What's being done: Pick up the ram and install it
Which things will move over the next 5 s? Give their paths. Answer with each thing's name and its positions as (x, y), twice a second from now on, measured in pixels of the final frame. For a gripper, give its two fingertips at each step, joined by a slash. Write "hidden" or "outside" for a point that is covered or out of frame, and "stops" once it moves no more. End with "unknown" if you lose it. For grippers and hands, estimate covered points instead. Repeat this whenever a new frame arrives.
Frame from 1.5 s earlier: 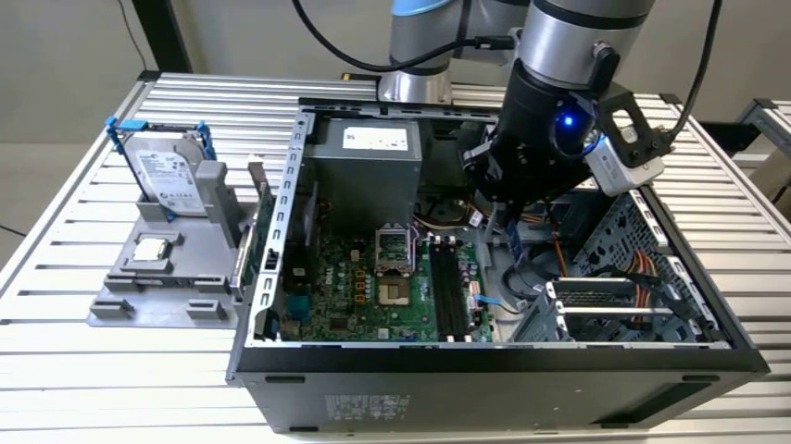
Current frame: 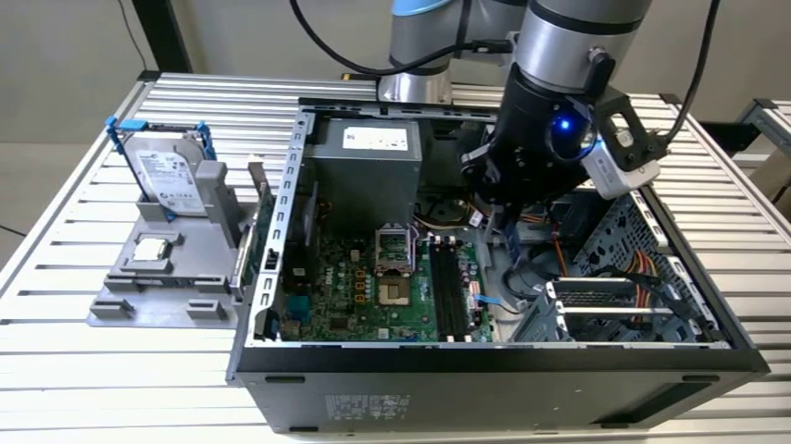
RAM stick: (504, 232) (503, 235) (501, 239) (499, 242) (497, 246) (495, 249) (493, 253) (492, 257) stops
gripper: (505, 224)/(505, 224) (503, 225)/(503, 225) (502, 229)/(502, 229) (500, 233)/(500, 233) (497, 236)/(497, 236) (495, 239)/(495, 239) (494, 244)/(494, 244) (492, 247)/(492, 247) stops

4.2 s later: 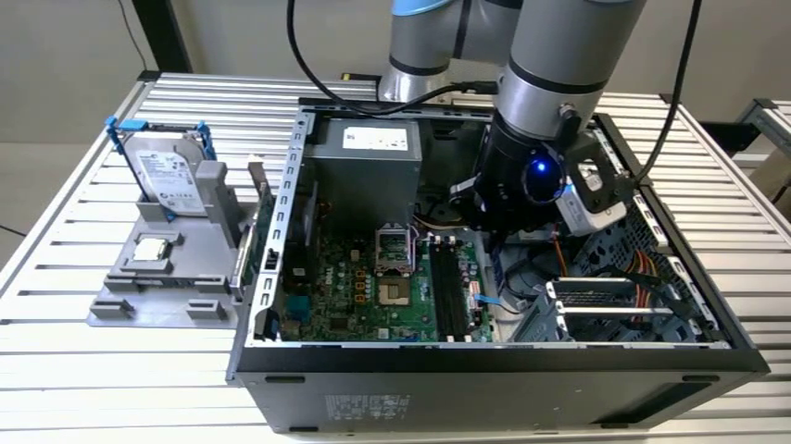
RAM stick: (492, 257) (491, 259) (490, 261) (489, 263) (487, 265) (484, 268) (483, 269) (481, 271) (480, 274) stops
gripper: (492, 248)/(492, 248) (491, 250)/(491, 250) (491, 252)/(491, 252) (490, 254)/(490, 254) (488, 257)/(488, 257) (486, 260)/(486, 260) (484, 262)/(484, 262) (482, 264)/(482, 264) (480, 267)/(480, 267) stops

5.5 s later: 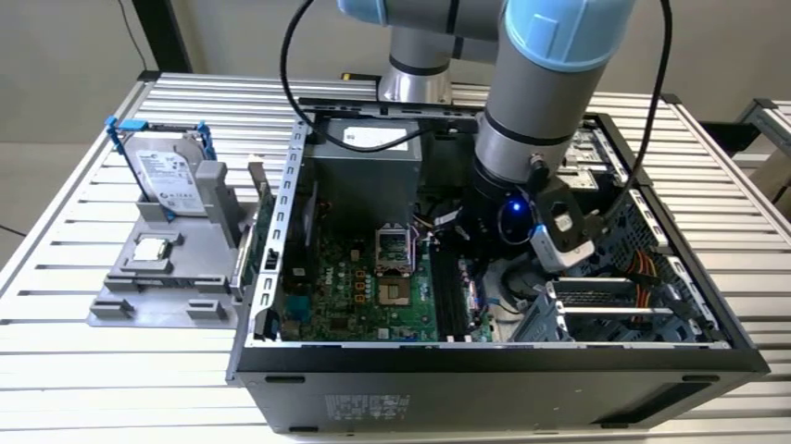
gripper: (476, 273)/(476, 273) (473, 275)/(473, 275) (471, 276)/(471, 276) (470, 278)/(470, 278) (467, 280)/(467, 280) (464, 281)/(464, 281) stops

